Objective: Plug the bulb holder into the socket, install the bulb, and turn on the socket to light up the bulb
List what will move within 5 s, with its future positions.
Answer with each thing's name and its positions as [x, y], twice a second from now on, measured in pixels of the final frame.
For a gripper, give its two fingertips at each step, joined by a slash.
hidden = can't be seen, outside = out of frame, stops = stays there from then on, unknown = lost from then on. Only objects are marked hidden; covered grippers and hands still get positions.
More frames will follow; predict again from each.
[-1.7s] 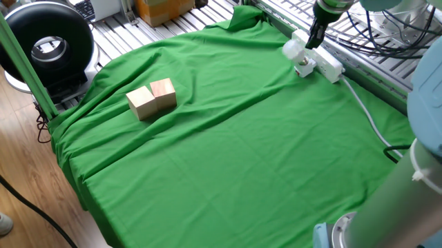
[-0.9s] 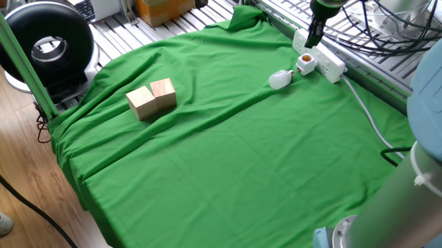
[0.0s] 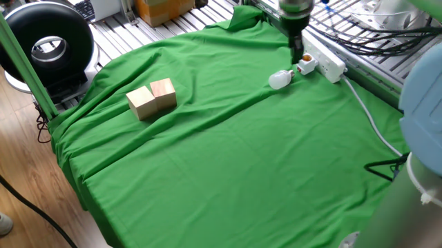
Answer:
gripper: [292, 64]/[289, 49] [284, 72]/[278, 58] [288, 70]/[280, 59] [288, 67]/[277, 57] [280, 76]/[266, 65] [281, 76]/[267, 67] [284, 79]/[270, 69] [279, 80]/[266, 69] [279, 78]/[266, 68] [280, 78]/[267, 67] [282, 74]/[269, 63]

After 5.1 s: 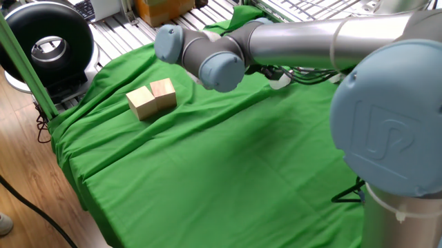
gripper: [284, 72]/[270, 61] [282, 53]/[267, 44] [281, 55]/[265, 46] [276, 59]/[260, 49] [276, 63]/[259, 52] [280, 69]/[264, 57] [282, 75]/[266, 63] [282, 79]/[266, 67] stops

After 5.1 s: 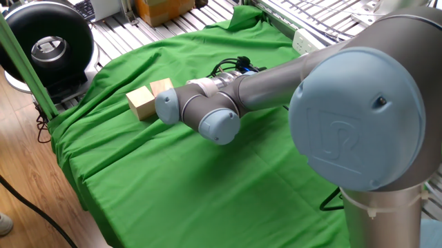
white light bulb: hidden hidden hidden [281, 78] [281, 78] hidden hidden [277, 70] [277, 70] hidden [278, 57]
gripper: [284, 82]/[268, 69] [287, 85]/[272, 72] [287, 84]/[274, 72] [286, 83]/[275, 73] [285, 80]/[280, 75] [280, 69]/[278, 67] [279, 61]/[279, 61] [281, 57]/[281, 57] [279, 62]/[279, 62] [280, 50]/[280, 49] [280, 50]/[280, 49]

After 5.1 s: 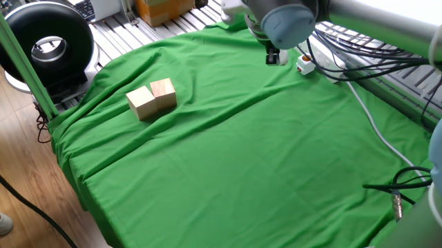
white light bulb: [278, 57] [277, 54] [278, 47] [280, 44] [275, 47] [272, 52] [276, 54] [285, 57] [287, 64] [291, 62] [294, 58]
gripper: [276, 55]/[276, 55] [273, 52]/[273, 52] [277, 45]/[277, 45] [279, 45]/[279, 45] [274, 47]/[274, 46] [270, 53]/[270, 52] [279, 53]/[279, 53] [287, 53]/[287, 53] [286, 62]/[286, 62] [290, 59]/[290, 59] [293, 52]/[293, 52]

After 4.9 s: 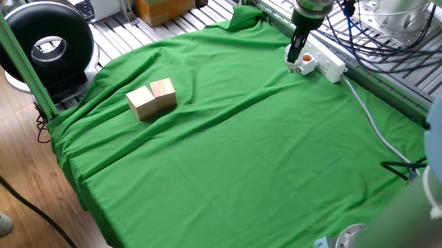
white light bulb: [294, 59] [293, 55] [291, 49] [299, 38] [306, 37] [310, 37] [312, 35] [310, 33] [300, 33] [301, 36] [306, 39]
gripper: [292, 55]/[292, 55] [291, 52]/[291, 52] [289, 44]/[290, 44] [297, 33]/[297, 33] [305, 33]/[305, 33] [308, 36]/[308, 35] [310, 34]/[310, 34] [305, 33]/[304, 33] [299, 31]/[299, 31] [299, 34]/[299, 34] [304, 38]/[304, 38]

